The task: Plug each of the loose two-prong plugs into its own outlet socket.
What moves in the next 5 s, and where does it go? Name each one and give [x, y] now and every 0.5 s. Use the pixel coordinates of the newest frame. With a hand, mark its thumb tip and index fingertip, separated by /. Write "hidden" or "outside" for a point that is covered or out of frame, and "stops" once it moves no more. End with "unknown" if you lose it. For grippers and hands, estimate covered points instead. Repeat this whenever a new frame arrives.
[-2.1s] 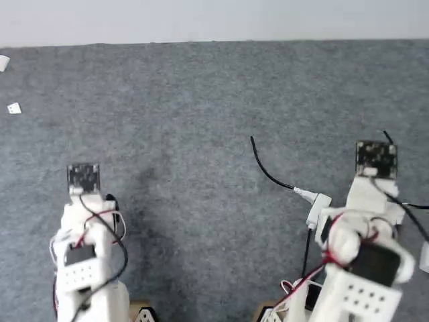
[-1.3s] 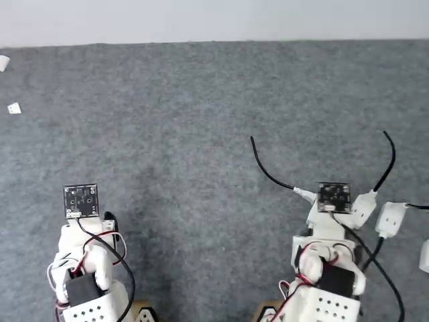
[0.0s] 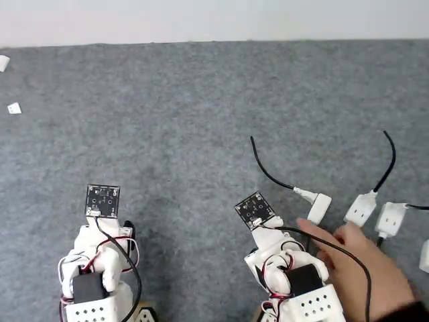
white socket with side-on plug and black cords: [311, 203] [385, 202] [405, 230] [409, 236] stops
white socket with plug and black cords: [361, 208] [404, 207] hidden hidden hidden hidden hidden hidden hidden hidden hidden
white socket with plug and black cords: [390, 221] [393, 231] hidden hidden hidden hidden hidden hidden hidden hidden hidden
human hand: [319, 254]/[300, 221] [406, 267]/[403, 236] outside outside outside outside outside outside outside outside outside

